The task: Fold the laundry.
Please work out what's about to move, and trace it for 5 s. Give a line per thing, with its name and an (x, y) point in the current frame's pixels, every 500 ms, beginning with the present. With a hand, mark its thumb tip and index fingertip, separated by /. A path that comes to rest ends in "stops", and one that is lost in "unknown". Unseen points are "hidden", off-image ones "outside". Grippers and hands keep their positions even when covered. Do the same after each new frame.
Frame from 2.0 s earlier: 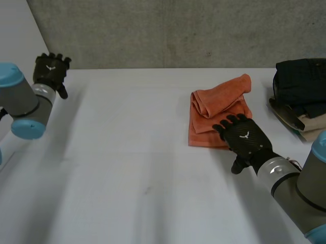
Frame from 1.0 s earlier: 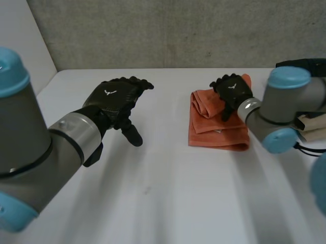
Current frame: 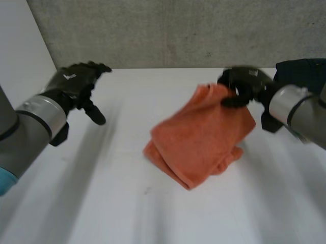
orange towel: (200, 136) (198, 146) (188, 144) (164, 140) (144, 135) (134, 121) (116, 105) (121, 106) (153, 130) (166, 139) (167, 138)
left black-gloved robot hand: (102, 122)/(110, 70) (143, 151)/(158, 105) (153, 140)/(166, 102) (119, 113)/(129, 90) (91, 79)/(96, 67) (86, 32)/(85, 15) outside outside (77, 151)/(93, 112) (77, 153)/(90, 119) (76, 156)/(86, 129)
right black-gloved robot hand: (223, 103)/(220, 83) (239, 137)/(216, 100) (233, 136)/(205, 99) (201, 152)/(175, 109) (178, 161)/(152, 115) (185, 146)/(161, 111) (185, 137)/(172, 118) (201, 100)/(192, 84) (223, 149)/(205, 117) (236, 165)/(217, 130) (245, 160)/(229, 132)

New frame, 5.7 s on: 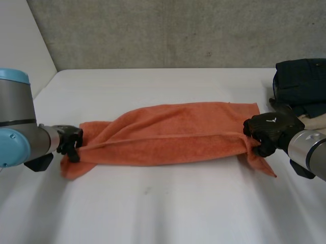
orange towel: (169, 137) (175, 155) (154, 78) (145, 58) (155, 119) (155, 121) (153, 129) (149, 126) (144, 119) (148, 128) (170, 155)
left black-gloved robot hand: (75, 160)/(79, 144) (61, 157)/(77, 143) (40, 77)/(53, 68) (41, 68)/(50, 56) (61, 143)/(71, 122) (50, 152)/(61, 134) (35, 177)/(49, 164) (36, 148)/(48, 138) (46, 99)/(51, 91) (44, 126)/(50, 117) (41, 185)/(54, 176)
right black-gloved robot hand: (257, 151)/(247, 134) (278, 179)/(253, 166) (276, 100)/(260, 85) (261, 81)/(252, 65) (250, 150)/(238, 136) (263, 161)/(247, 147) (284, 185)/(255, 170) (272, 180)/(247, 159) (245, 157)/(234, 131) (259, 148)/(248, 134) (301, 190)/(273, 173)

